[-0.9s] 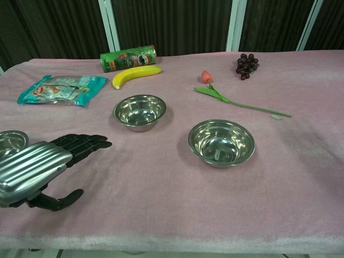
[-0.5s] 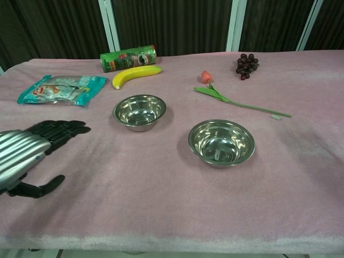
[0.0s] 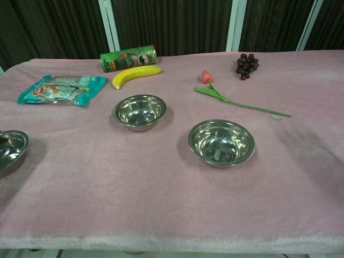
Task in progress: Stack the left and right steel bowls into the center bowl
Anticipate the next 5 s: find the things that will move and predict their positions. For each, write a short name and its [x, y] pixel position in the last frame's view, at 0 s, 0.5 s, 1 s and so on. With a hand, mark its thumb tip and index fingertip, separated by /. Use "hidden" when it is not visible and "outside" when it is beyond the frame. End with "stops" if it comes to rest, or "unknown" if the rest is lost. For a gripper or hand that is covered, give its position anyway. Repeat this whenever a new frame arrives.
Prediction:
steel bowl: [0, 152] [0, 151] [27, 116] [73, 92] [118, 99] [137, 110] [140, 112] stops
steel bowl: [221, 144] [221, 144] [221, 144] [221, 144] [221, 144] [221, 144] [221, 144] [221, 144] [230, 136] [214, 98] [151, 85]
left robot hand: outside [0, 162]/[8, 140] [21, 132]/[24, 121] [65, 108]/[66, 104] [112, 116]/[113, 110] [130, 123]/[135, 98] [84, 133]/[102, 89] outside outside outside outside
right robot hand: outside outside outside outside outside outside outside [230, 170]/[212, 146] [220, 157]/[219, 147] [198, 115]/[201, 107] [132, 98]/[135, 91]

